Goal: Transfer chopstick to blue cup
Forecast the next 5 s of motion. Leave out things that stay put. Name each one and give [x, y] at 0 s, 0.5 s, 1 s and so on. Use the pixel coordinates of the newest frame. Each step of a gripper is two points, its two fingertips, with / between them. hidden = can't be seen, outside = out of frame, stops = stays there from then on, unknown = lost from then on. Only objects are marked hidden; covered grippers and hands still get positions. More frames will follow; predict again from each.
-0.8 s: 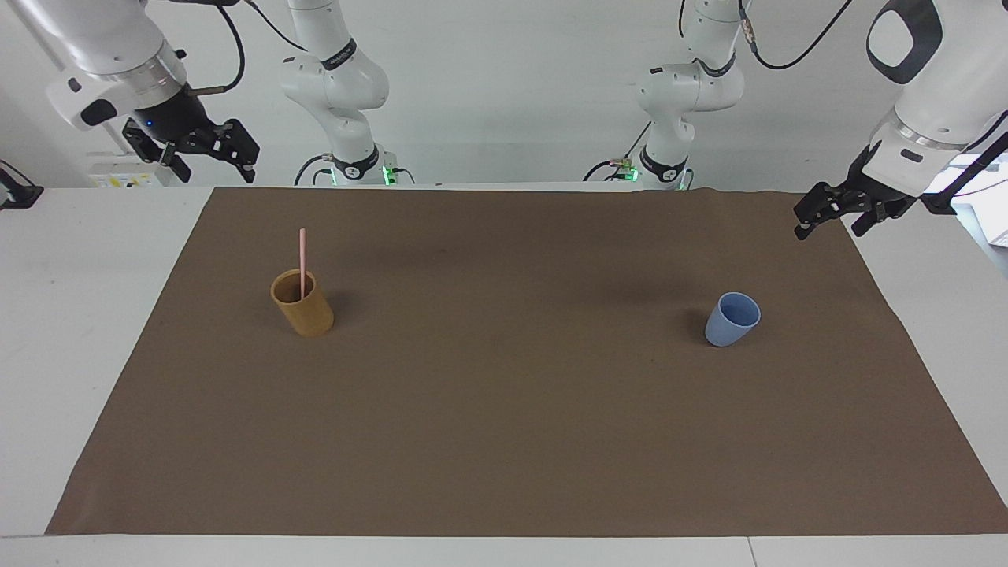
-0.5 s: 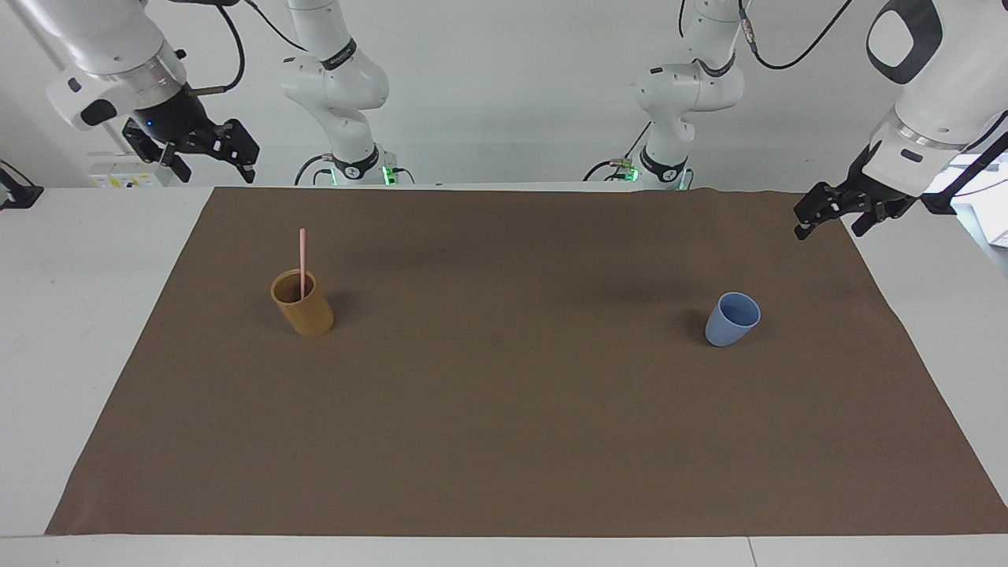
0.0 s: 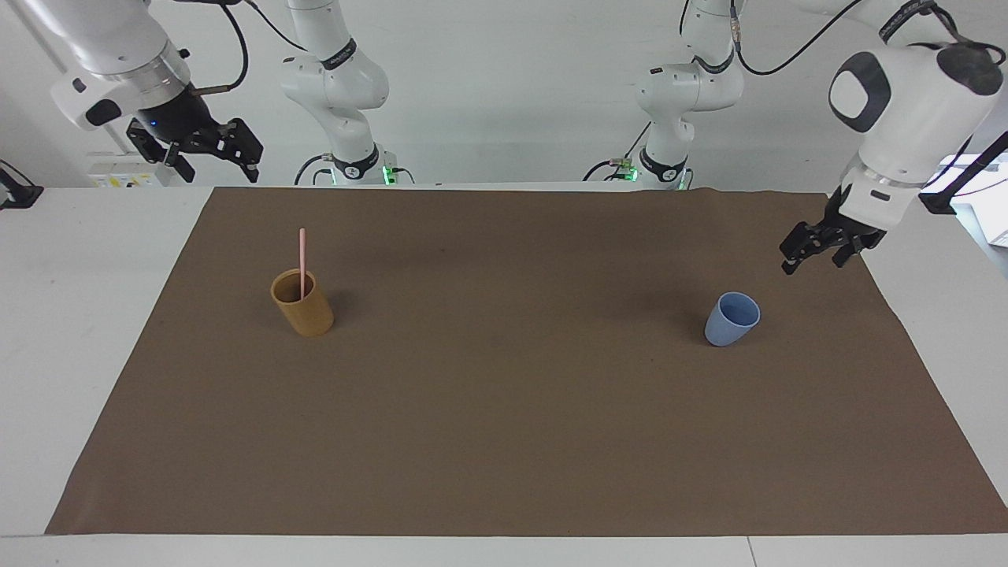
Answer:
pink chopstick: [302, 279] [302, 279] [302, 279] [302, 279] [302, 279] [302, 279] [304, 280] [300, 271] [299, 218] [443, 205] [548, 236]
blue cup: [732, 318] [732, 319] [718, 321] [652, 318] [584, 310] stops
robot's left gripper: [791, 268]/[838, 261] [749, 300]/[788, 290] [739, 310]/[750, 306] [669, 311]/[671, 310] [593, 300]/[595, 300] [586, 305]/[614, 295] [704, 283]/[748, 269] [812, 237]/[864, 232] [811, 228]/[864, 223] stops
robot's right gripper: [195, 178]/[254, 179] [237, 211]/[291, 208] [279, 247]/[327, 244] [292, 249]/[332, 247] [289, 251]/[321, 249] [296, 254]/[318, 253] [303, 254]/[312, 253] [292, 238]/[296, 238] [267, 174]/[272, 173] [419, 165]/[424, 163] [533, 204]/[538, 202]

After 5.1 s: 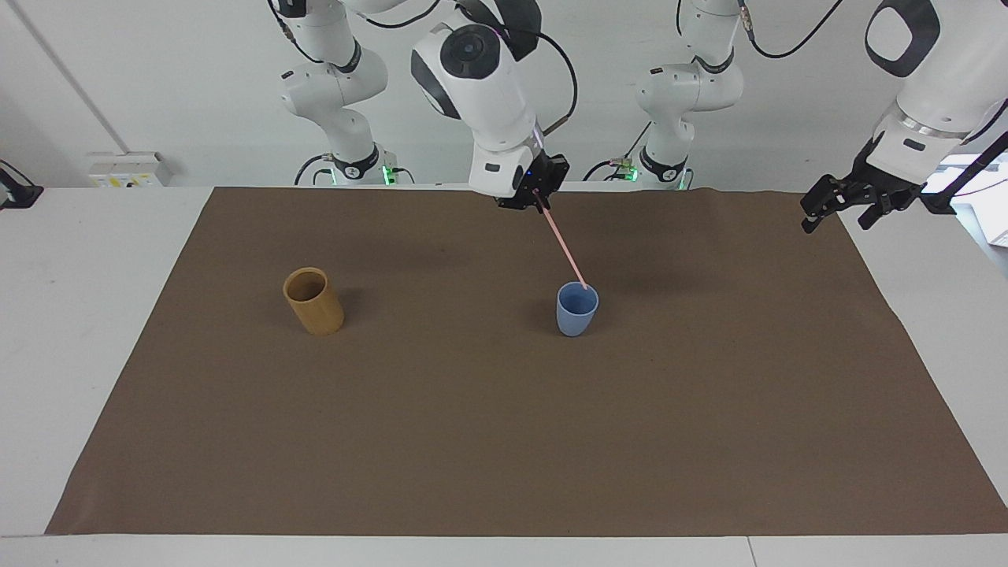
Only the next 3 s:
pink chopstick: [562, 243] [562, 256] [563, 265] [569, 277] [583, 280] stops
robot's right gripper: [541, 210]/[545, 208] [543, 218]/[547, 216] [542, 226]/[546, 224] [542, 234]/[550, 230] [506, 242]/[549, 221] [302, 224]/[361, 220] [196, 170]/[260, 174]

